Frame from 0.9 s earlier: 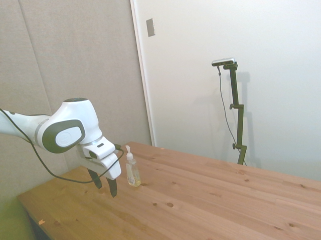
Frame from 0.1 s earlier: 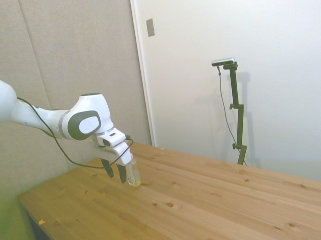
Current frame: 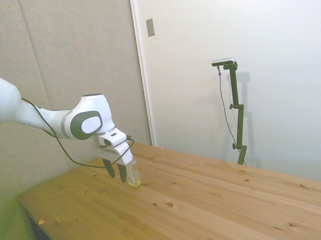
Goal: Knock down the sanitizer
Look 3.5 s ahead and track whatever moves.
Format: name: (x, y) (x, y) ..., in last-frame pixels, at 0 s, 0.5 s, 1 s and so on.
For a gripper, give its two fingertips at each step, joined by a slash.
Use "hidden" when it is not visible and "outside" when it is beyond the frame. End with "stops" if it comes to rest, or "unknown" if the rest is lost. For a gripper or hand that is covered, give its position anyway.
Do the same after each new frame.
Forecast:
clear sanitizer pump bottle: (132, 170) (132, 170) (132, 170) (136, 167) (139, 168) stops
gripper: (125, 180)/(113, 174) (128, 181)/(120, 178) (129, 178)/(128, 178) (135, 171)/(135, 171) (140, 165)/(140, 165) (137, 162)/(137, 162) (133, 166)/(128, 164) (122, 176)/(112, 172)

